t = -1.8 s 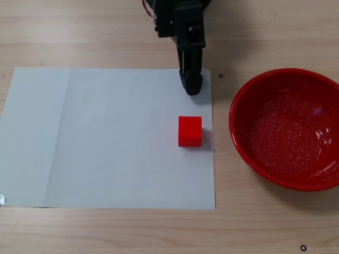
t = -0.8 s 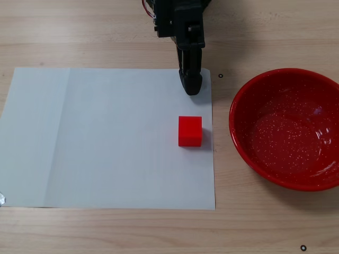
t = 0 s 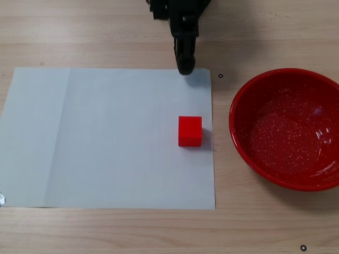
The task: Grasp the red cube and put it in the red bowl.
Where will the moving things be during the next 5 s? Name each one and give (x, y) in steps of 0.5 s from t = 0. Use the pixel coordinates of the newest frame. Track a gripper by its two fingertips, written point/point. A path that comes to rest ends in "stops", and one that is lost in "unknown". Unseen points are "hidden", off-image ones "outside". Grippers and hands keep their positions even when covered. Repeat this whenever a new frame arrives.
black robot gripper: (186, 73)/(185, 71) (184, 65)/(184, 64) (183, 68)/(183, 66) (184, 88)/(184, 80) (187, 114)/(186, 94) (192, 137)/(190, 102) (194, 150)/(190, 105) (189, 158)/(186, 108) (188, 161)/(186, 111) (189, 167)/(187, 115) (190, 173)/(188, 119)

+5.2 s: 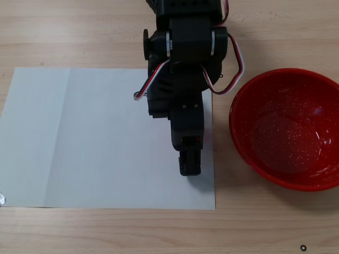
red cube: (190, 131) hidden hidden hidden (179, 140) (214, 125) (257, 106) (276, 86) (273, 128) (282, 136) (291, 145)
black robot gripper: (190, 174)/(188, 120) (197, 177)/(192, 122) (195, 177)/(191, 123) (191, 161)/(189, 125) (181, 160)/(181, 128) (221, 144)/(211, 111) (273, 125)/(250, 88) (289, 104)/(265, 72) (302, 113)/(271, 83) (288, 102)/(268, 82) (274, 90)/(264, 81)

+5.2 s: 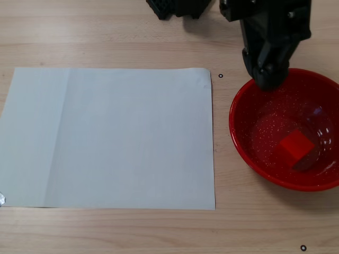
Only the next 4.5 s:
black robot gripper: (268, 86)/(263, 80) (219, 76)/(217, 72) (185, 72)/(185, 69) (183, 89)/(183, 87) (185, 99)/(185, 97) (190, 99)/(190, 96) (188, 94)/(188, 92) stops

